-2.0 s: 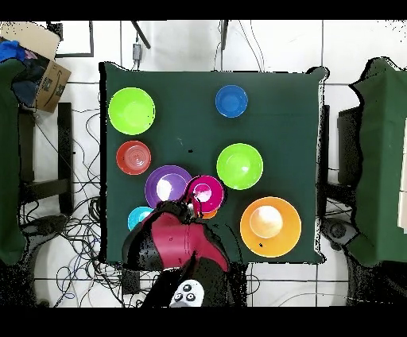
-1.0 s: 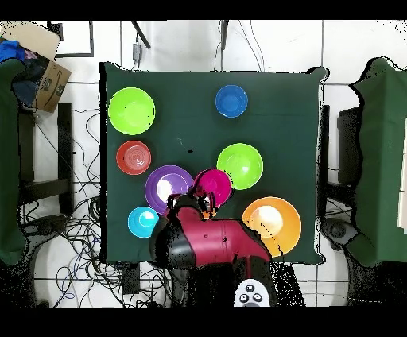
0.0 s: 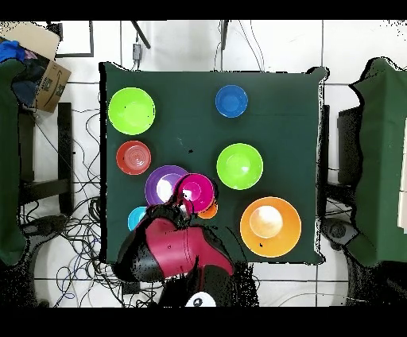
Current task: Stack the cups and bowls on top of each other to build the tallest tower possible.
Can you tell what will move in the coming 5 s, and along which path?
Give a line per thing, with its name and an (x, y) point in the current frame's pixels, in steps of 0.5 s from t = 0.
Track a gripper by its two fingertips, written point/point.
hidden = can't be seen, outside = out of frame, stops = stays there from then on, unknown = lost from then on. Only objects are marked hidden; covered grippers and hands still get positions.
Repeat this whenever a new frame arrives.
pink bowl: (194, 193) (203, 195) (213, 195) (216, 196) (219, 194) (218, 193) (213, 190) (207, 186) (209, 185) (214, 183) (215, 182)
gripper: (179, 193)/(179, 193) (189, 194)/(189, 194) (198, 194)/(198, 194) (202, 195)/(202, 195) (203, 193)/(203, 193) (203, 193)/(203, 193) (200, 191)/(200, 191) (194, 186)/(194, 186) (196, 185)/(196, 185) (202, 184)/(202, 184) (202, 181)/(202, 181)

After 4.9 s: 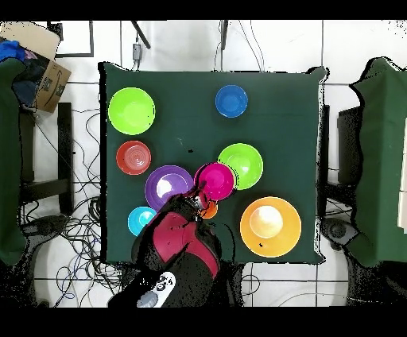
pink bowl: (215, 182) (215, 181) (216, 181) (216, 180) (216, 181) (215, 183) (211, 186) (206, 186) (205, 186) (206, 187) (209, 188)
gripper: (202, 182)/(202, 182) (201, 180)/(201, 180) (202, 180)/(202, 180) (202, 179)/(202, 179) (202, 180)/(202, 180) (202, 181)/(202, 181) (197, 183)/(197, 183) (192, 184)/(192, 184) (189, 185)/(189, 185) (192, 185)/(192, 185) (195, 186)/(195, 186)

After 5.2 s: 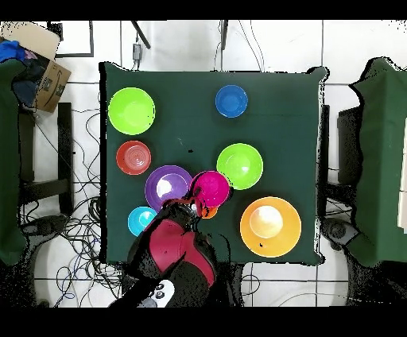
pink bowl: (211, 189) (217, 191) (217, 191) (218, 195) (217, 200) (213, 205) (211, 206) (211, 207) (209, 207) stops
gripper: (197, 187)/(197, 187) (203, 188)/(203, 188) (203, 188)/(203, 188) (203, 193)/(203, 193) (204, 201)/(204, 201) (198, 204)/(198, 204) (196, 204)/(196, 204) (196, 204)/(196, 204) (195, 204)/(195, 204) stops

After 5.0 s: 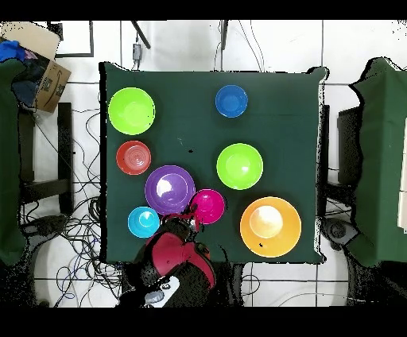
pink bowl: (207, 206) (206, 205) (209, 209) (212, 212) (212, 212) (213, 212) (211, 210) (209, 208) (207, 207) (211, 209) (213, 210)
gripper: (193, 204)/(193, 204) (192, 203)/(192, 203) (195, 206)/(195, 206) (197, 209)/(197, 209) (197, 209)/(197, 209) (198, 210)/(198, 210) (197, 208)/(197, 208) (193, 205)/(193, 205) (192, 205)/(192, 205) (196, 207)/(196, 207) (199, 207)/(199, 207)

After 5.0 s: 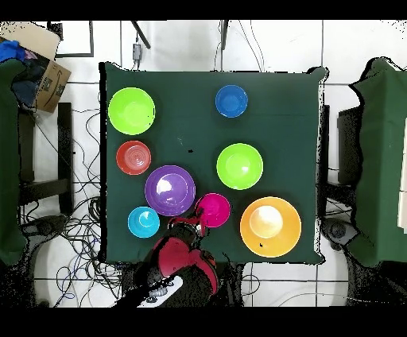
pink bowl: (213, 210) (209, 207) (210, 207) (210, 208) (209, 208) (209, 208) (209, 208) (209, 208) (209, 208) (209, 208) (207, 203)
gripper: (199, 207)/(199, 207) (194, 207)/(206, 207) (196, 206)/(207, 207) (194, 204)/(206, 204) (191, 198)/(203, 199) (190, 196)/(202, 197) (189, 193)/(201, 194) (186, 193)/(198, 194) (188, 195)/(200, 196) (191, 192)/(204, 193) (188, 188)/(200, 189)

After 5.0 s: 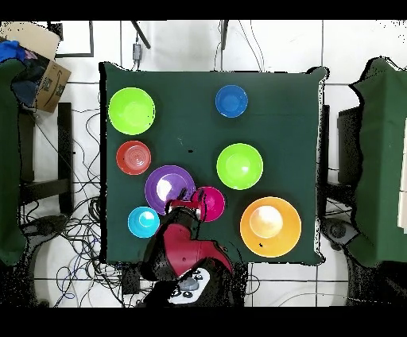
gripper: (188, 188)/(200, 189) (189, 188)/(201, 189) (189, 193)/(201, 194) (189, 197)/(201, 198) (190, 198)/(203, 200) (184, 194)/(198, 196) (178, 193)/(191, 195) (169, 176)/(184, 177) (168, 167)/(182, 168) (158, 163)/(172, 163) (150, 164)/(163, 163)

